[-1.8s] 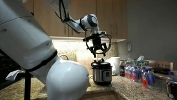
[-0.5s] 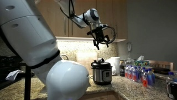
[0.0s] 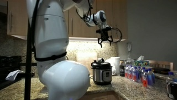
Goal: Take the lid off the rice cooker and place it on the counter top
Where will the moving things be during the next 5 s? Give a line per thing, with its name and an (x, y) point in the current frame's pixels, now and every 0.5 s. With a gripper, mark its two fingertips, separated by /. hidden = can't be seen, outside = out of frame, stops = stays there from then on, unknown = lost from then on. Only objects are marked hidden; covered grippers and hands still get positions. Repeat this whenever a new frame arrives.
gripper: (111, 46)/(102, 48) (107, 52)/(99, 51) (103, 55)/(95, 53) (105, 57)/(98, 55) (103, 59)/(97, 56) (102, 60)/(96, 58) (103, 61)/(97, 58) (102, 62)/(97, 58) (102, 62)/(97, 58) (102, 62)/(97, 57) (101, 59)/(96, 55)

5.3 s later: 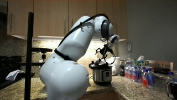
black rice cooker lid: (99, 65) (99, 65) (99, 65) (99, 65) (98, 63) (99, 59) (103, 56) (110, 54) (117, 55) (121, 59) (121, 63)
gripper: (100, 60)/(95, 55) (99, 62)/(95, 58) (97, 61)/(96, 59) (97, 61)/(96, 60) (96, 59)/(95, 58) (96, 55)/(96, 54) (101, 52)/(100, 51) (107, 50)/(107, 48) (115, 50)/(114, 49) (120, 55)/(120, 53) (118, 58)/(118, 56)

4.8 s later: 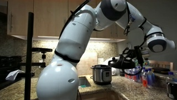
black rice cooker lid: (122, 63) (120, 63) (124, 67) (126, 69) (128, 72) (130, 74) (131, 75) (131, 76) (133, 80) (134, 81) (134, 81)
gripper: (120, 57)/(119, 56) (117, 58)/(117, 56) (119, 60)/(119, 58) (122, 63)/(121, 61) (124, 67)/(123, 65) (127, 68)/(126, 66) (127, 67)/(127, 66) (128, 68)/(128, 66) (129, 73)/(129, 71) (131, 75)/(130, 73) (131, 75)/(131, 73)

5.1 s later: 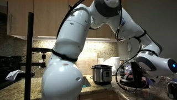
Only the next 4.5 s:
black rice cooker lid: (134, 81) (134, 87) (135, 88) (136, 90) (136, 90) (132, 87) (126, 84) stops
gripper: (131, 75)/(130, 73) (132, 80)/(132, 78) (133, 81)/(133, 78) (134, 83)/(133, 76) (136, 83)/(135, 74) (129, 75)/(129, 67) (126, 65)/(126, 59) (127, 63)/(126, 57) (137, 68)/(134, 62) (149, 72)/(142, 67)

